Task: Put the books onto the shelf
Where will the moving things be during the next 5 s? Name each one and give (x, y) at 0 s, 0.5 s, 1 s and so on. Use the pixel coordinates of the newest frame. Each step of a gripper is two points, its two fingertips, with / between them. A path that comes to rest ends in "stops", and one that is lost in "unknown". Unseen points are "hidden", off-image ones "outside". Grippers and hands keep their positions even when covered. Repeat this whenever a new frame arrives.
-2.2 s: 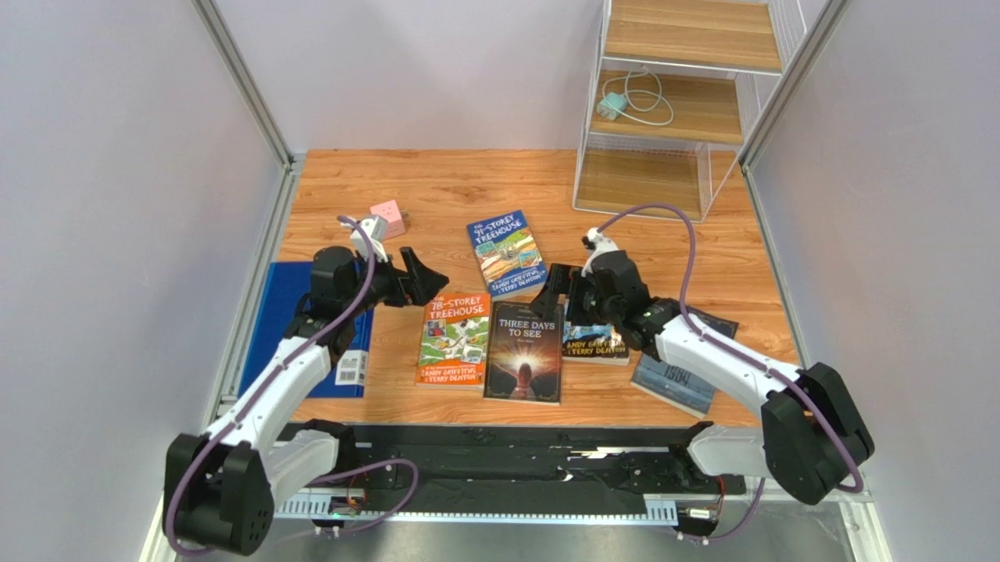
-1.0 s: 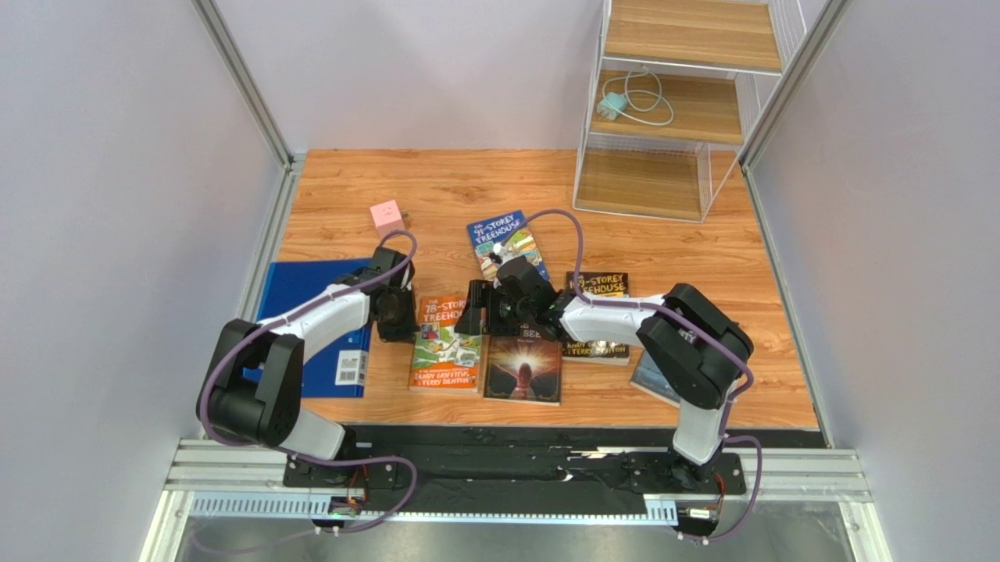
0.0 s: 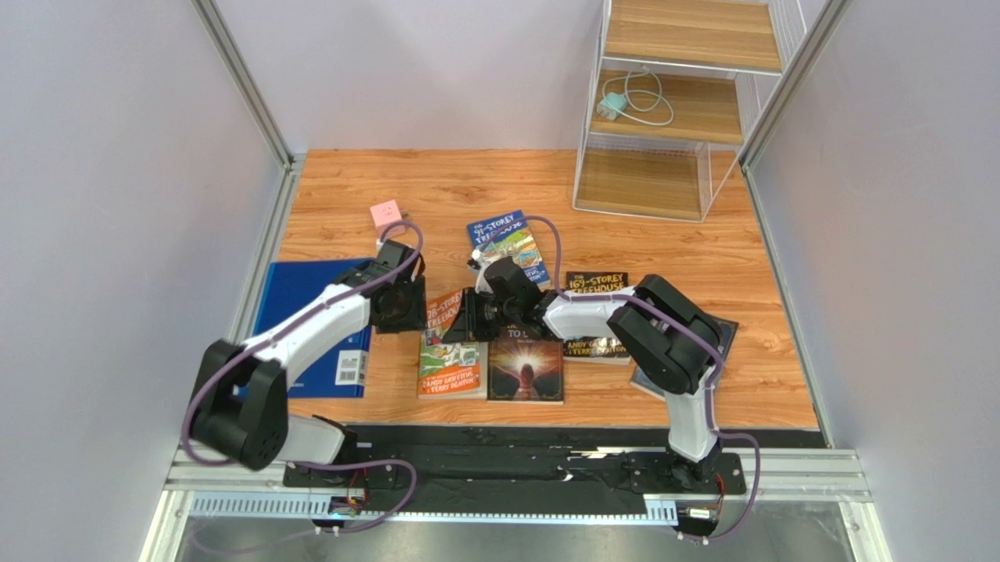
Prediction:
orange 78-Storey Treehouse book: (453, 343) (481, 289) (476, 298) (482, 293) (497, 273) (504, 261) (512, 250) (518, 238) (571, 131) (625, 51) (645, 24)
robot's left gripper: (399, 330)/(422, 328) (405, 288)/(443, 291) (455, 284)/(465, 288) (461, 276)/(467, 278) (478, 259)/(482, 262) (487, 247)/(489, 251) (497, 236)/(499, 239) (486, 226)/(502, 236) (446, 280)/(474, 288) (455, 337)/(481, 343) (457, 348)/(481, 356)
robot's right gripper: (446, 341)/(448, 341) (472, 286)/(473, 286) (467, 293)/(466, 293) (495, 294)/(500, 289) (525, 303)/(547, 289) (525, 306)/(542, 290) (525, 306)/(531, 301) (533, 298)/(536, 297) (578, 207)/(582, 206) (633, 107)/(638, 108) (658, 69)/(660, 73)

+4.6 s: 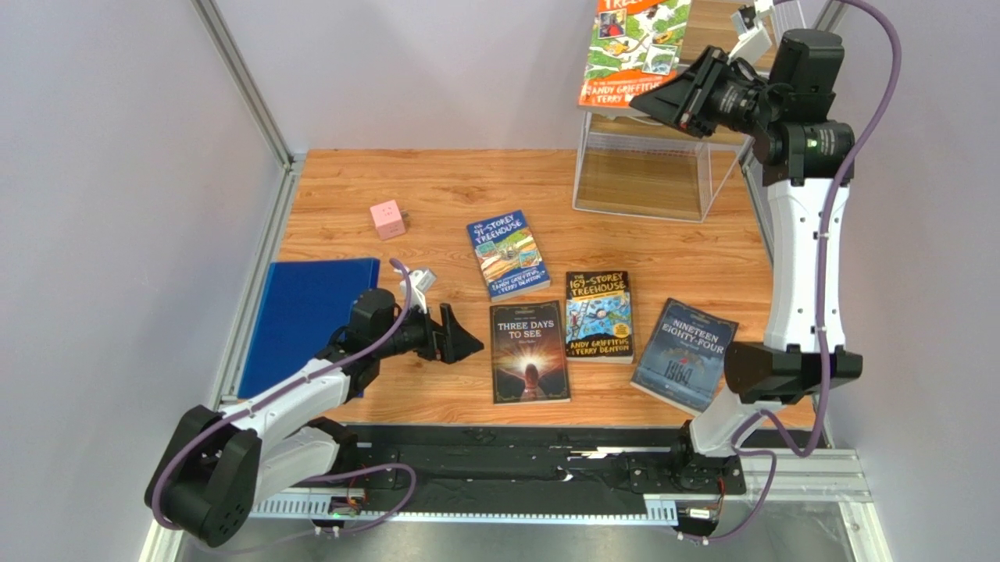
orange 78-Storey Treehouse book: (637, 34) (648, 21) (656, 11) (656, 17) stops
robot's left gripper: (457, 337)/(482, 344) (458, 353)/(482, 360) (462, 357)/(485, 364) (463, 359)/(485, 365) (464, 360)/(487, 366) (466, 360)/(488, 366) (466, 359)/(488, 366) (466, 359)/(488, 365) (462, 340)/(472, 342) (464, 365)/(464, 365) (486, 357)/(486, 357)
robot's right gripper: (639, 104)/(643, 106) (655, 64)/(655, 68) (665, 41)/(664, 55) (670, 58)/(670, 76) (677, 63)/(681, 89) (647, 102)/(647, 102) (651, 78)/(651, 78) (673, 63)/(673, 63) (596, 226)/(621, 241) (570, 339)/(599, 353) (533, 348)/(560, 359)

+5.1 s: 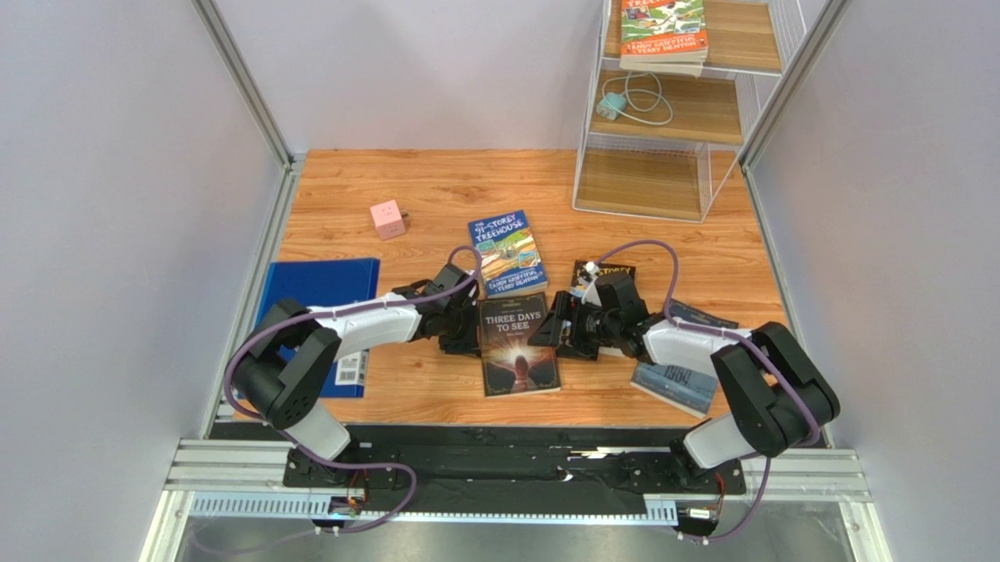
dark Three Days to See book: (519, 343) (517, 339) (516, 331) (510, 312) (510, 298) (506, 291) (514, 281) (527, 274) (533, 258) (569, 148) (630, 40)
robot's left gripper: (480, 355)/(480, 355) (482, 352)/(482, 352) (467, 347)/(480, 348) (434, 306)/(471, 311) (483, 296)/(499, 304) (488, 283)/(489, 283) (502, 284)/(502, 284) (515, 274)/(515, 275) (507, 251)/(516, 258) (459, 276)/(491, 287) (460, 321)/(489, 333)
robot's right gripper: (527, 344)/(552, 354) (521, 351)/(541, 356) (528, 355)/(528, 355) (526, 319)/(526, 319) (519, 319)/(519, 319) (536, 311)/(567, 305) (530, 328)/(552, 320) (526, 324)/(541, 314) (531, 318)/(531, 318) (564, 203)/(565, 203) (623, 103)/(623, 104)

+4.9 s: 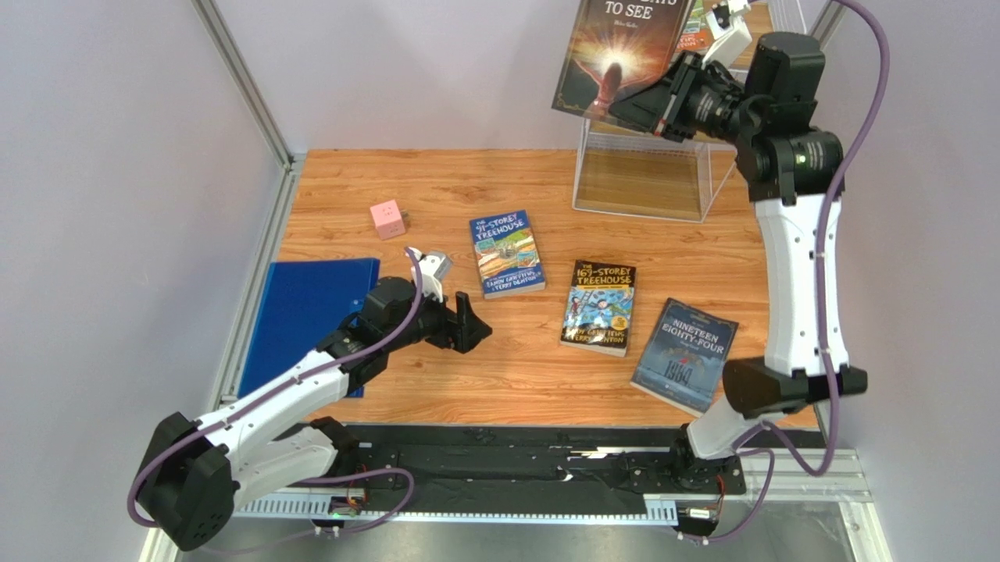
dark Three Days to See book: (625, 44) (664, 16) (672, 3) (672, 17) (658, 25) stops
robot's left gripper: (461, 318)/(490, 329) (464, 346)/(492, 357) (470, 347)/(496, 358) stops
robot's right gripper: (618, 109)/(619, 110) (656, 57)/(656, 58) (666, 41)/(666, 42) (670, 54)/(669, 58) (666, 61)/(663, 87) (659, 77)/(660, 102) (661, 83)/(661, 87) (680, 68)/(681, 72) (670, 76)/(671, 78) (660, 94)/(660, 94) (659, 88)/(659, 88)

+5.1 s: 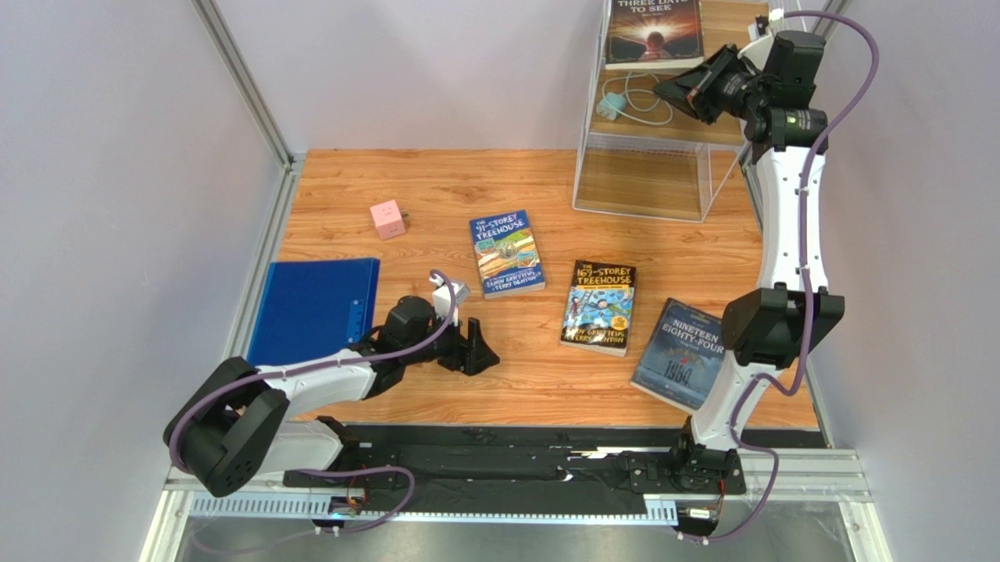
robot's right gripper: (657, 89)/(657, 89) (615, 76)/(615, 76) (614, 74)/(614, 74) (622, 65)/(622, 65) (640, 88)/(641, 89) (691, 135)/(726, 161) (717, 84)/(728, 96) (736, 27)/(736, 27) (716, 48)/(716, 48) (702, 40)/(702, 40) (691, 36)/(691, 36)

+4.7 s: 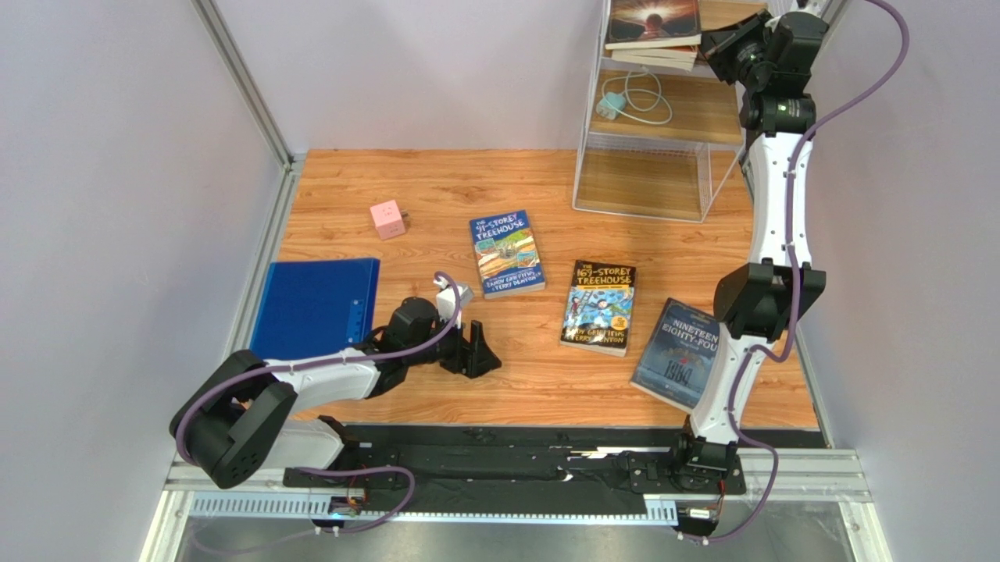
black 169-Storey Treehouse book: (600, 306) (600, 306) (600, 306) (600, 306) (594, 302) (586, 298) (577, 294) (567, 283) (567, 283) (561, 271) (565, 262)
robot's left gripper: (477, 352)/(500, 362) (477, 352)/(500, 362) (477, 352)/(500, 362) (531, 327)/(531, 327) (559, 314)/(559, 314) (553, 314)/(553, 314) (524, 307)/(551, 314) (508, 292)/(539, 304) (552, 289)/(553, 289) (544, 274)/(548, 276) (554, 277)/(556, 280)
robot's right gripper: (698, 38)/(698, 38) (695, 42)/(695, 42) (726, 68)/(735, 77) (640, 289)/(667, 311) (607, 291)/(624, 311) (592, 298)/(599, 304) (583, 300)/(586, 303) (576, 281)/(578, 282) (574, 286)/(575, 286) (579, 296)/(600, 294) (574, 310)/(591, 304)

